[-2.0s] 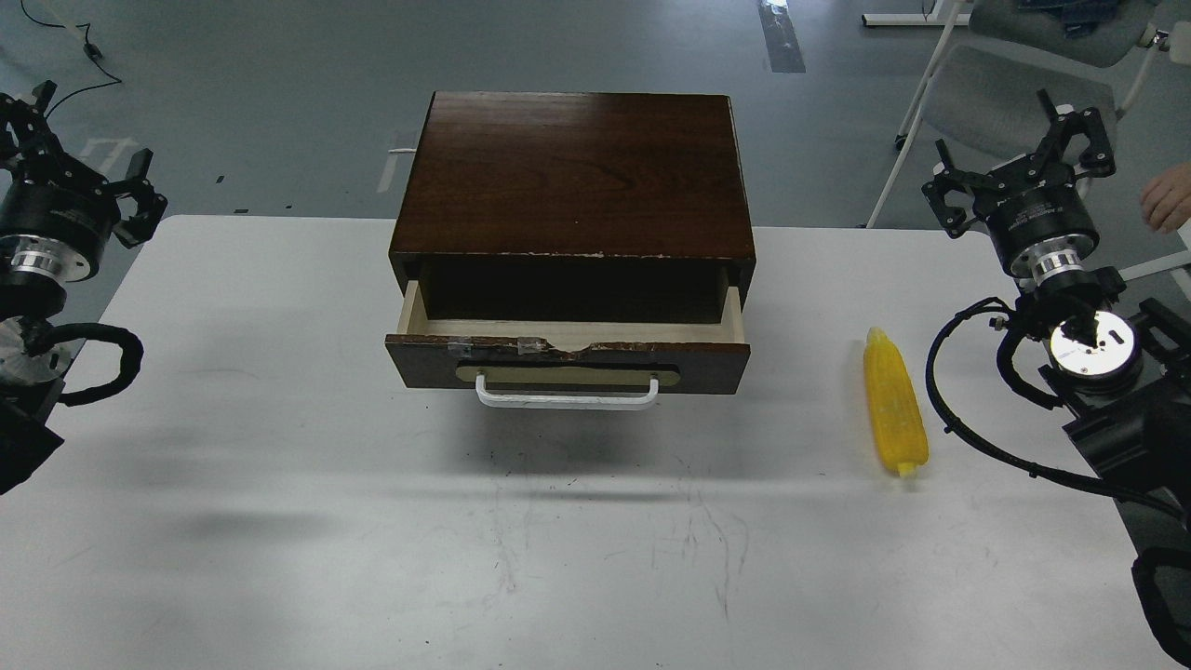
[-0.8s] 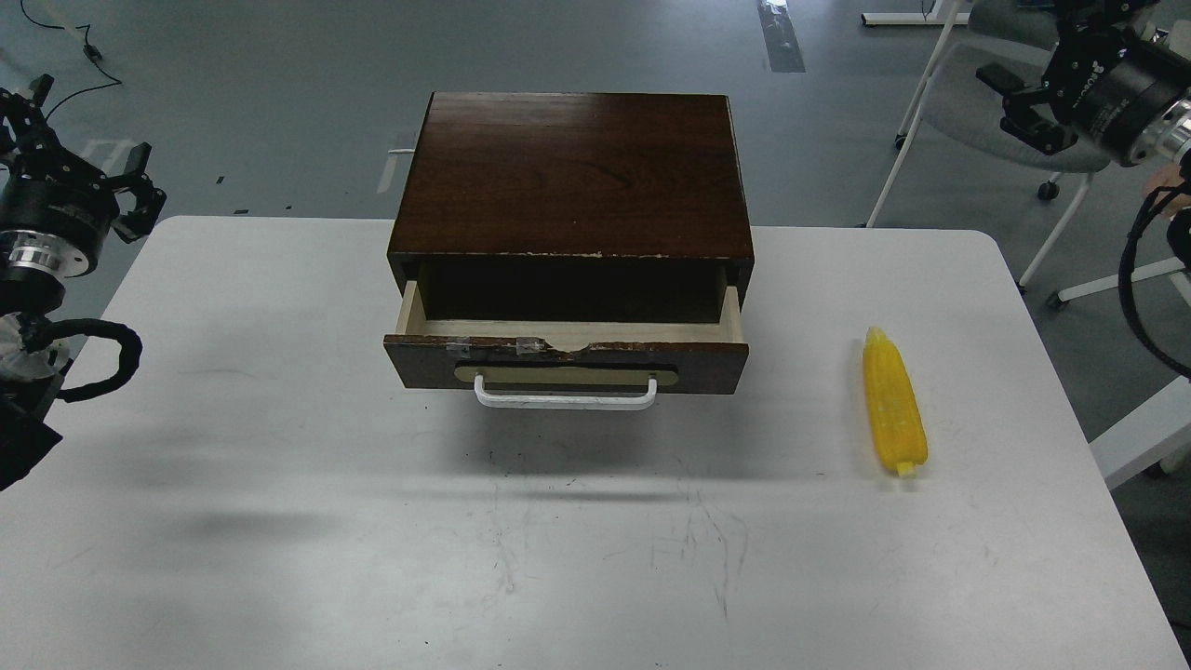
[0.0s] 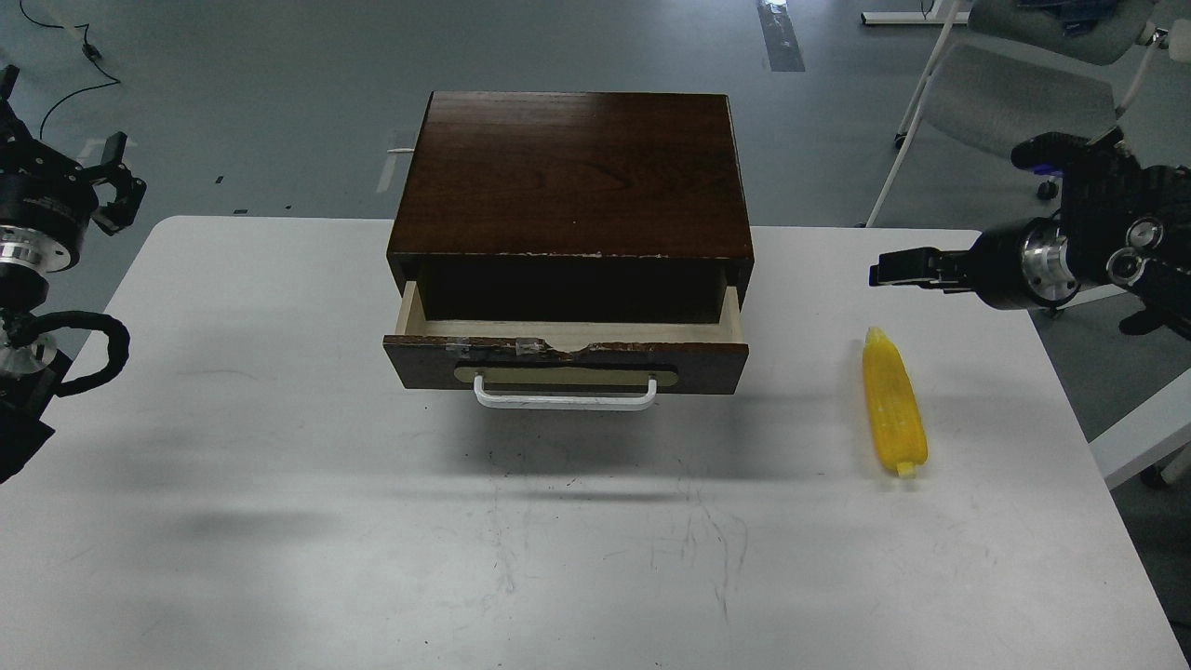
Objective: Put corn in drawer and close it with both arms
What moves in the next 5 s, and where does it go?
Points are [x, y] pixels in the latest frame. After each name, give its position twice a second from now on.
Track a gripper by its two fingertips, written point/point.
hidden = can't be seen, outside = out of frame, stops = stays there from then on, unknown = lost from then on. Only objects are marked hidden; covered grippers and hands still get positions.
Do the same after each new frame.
yellow corn cob: [895, 402] [894, 403] [892, 397] [844, 337] [643, 211] [497, 223] [507, 293] [534, 311] stops
robot's left gripper: outside/[104, 128] [4, 72]/[107, 129] [4, 70]/[108, 126] outside/[91, 118] outside/[73, 112] outside/[83, 125] outside/[73, 124] outside/[66, 123] outside/[57, 125] outside outside
robot's right gripper: [878, 259]/[947, 270] [844, 366]/[910, 375] [868, 394]/[888, 395] [889, 259]/[904, 259] [676, 72]/[689, 61] [481, 243]/[485, 225] [507, 313]/[511, 265] [527, 325]/[533, 257] [484, 225]/[529, 139] outside outside

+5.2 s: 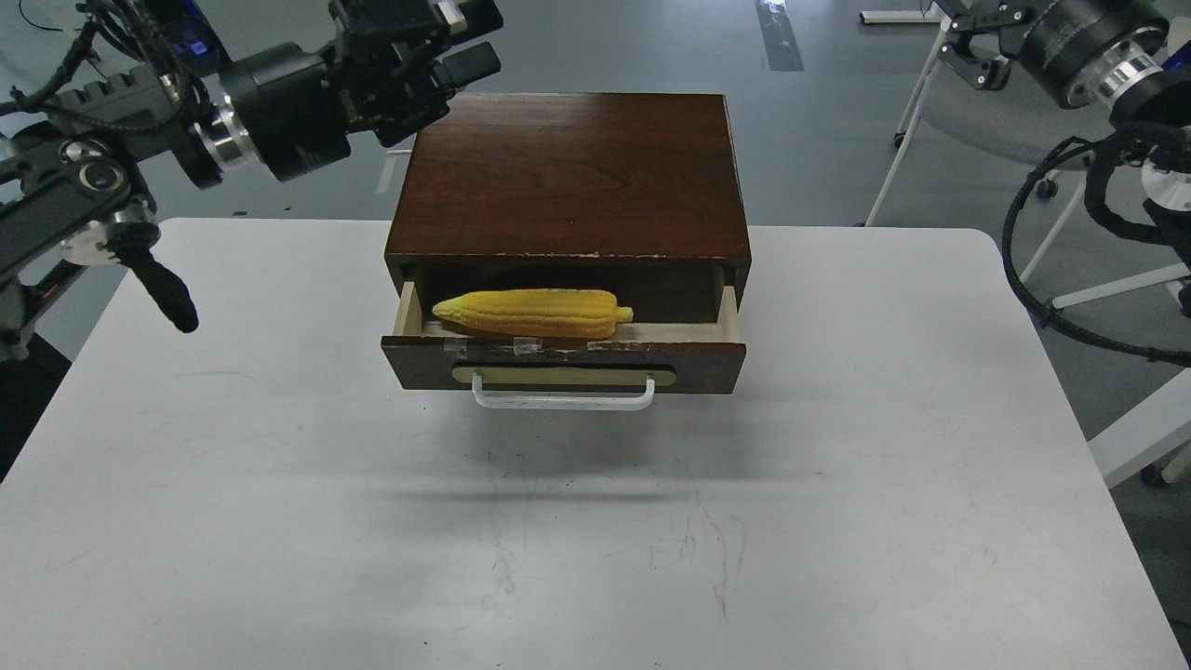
yellow corn cob: [536, 313] [536, 313] [536, 313] [536, 313] [536, 313] [536, 313] [536, 313] [535, 306] [535, 292] [536, 283] [536, 268]
wooden drawer with white handle: [568, 339] [568, 339] [568, 339] [568, 339] [568, 339] [568, 339] [568, 339] [568, 333] [568, 323] [568, 314] [568, 299]
robot's left gripper: [491, 14]/[491, 17] [574, 297]/[574, 297] [564, 481]/[564, 481] [516, 486]/[516, 486] [526, 459]/[526, 459] [515, 447]/[515, 447] [510, 441]/[510, 441] [503, 424]/[503, 424] [501, 400]/[501, 400] [507, 391]/[507, 391] [502, 361]/[502, 361]
robot's right gripper: outside [1104, 33]/[1003, 98] [1067, 74]/[967, 123] [1054, 152]/[960, 188] [1067, 181]/[975, 214] stops

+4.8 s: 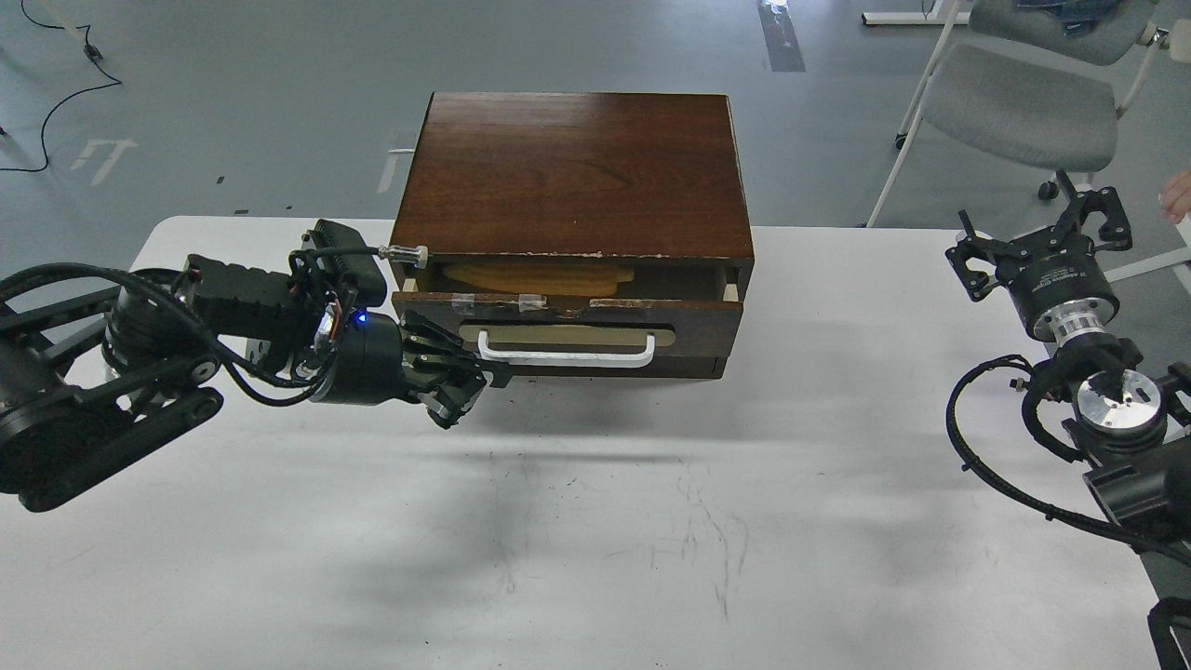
wooden drawer with white handle: [568, 307] [568, 297] [569, 294] [570, 288] stops
robot's left gripper: [508, 379]/[508, 379] [511, 360]/[511, 360] [513, 348]/[513, 348] [506, 336]/[506, 336] [514, 334]/[514, 334] [516, 327]/[516, 327] [531, 316]/[531, 316] [524, 124]/[524, 124] outside [104, 66]/[190, 121] unknown
robot's right gripper: [1065, 178]/[974, 212] [1066, 179]/[974, 213] [1066, 178]/[974, 212] [1065, 177]/[973, 212] [1066, 182]/[974, 215] [1066, 174]/[974, 208] [1068, 171]/[975, 205] [1072, 134]/[976, 171] [1071, 127]/[975, 164] [1067, 115]/[969, 148] unknown

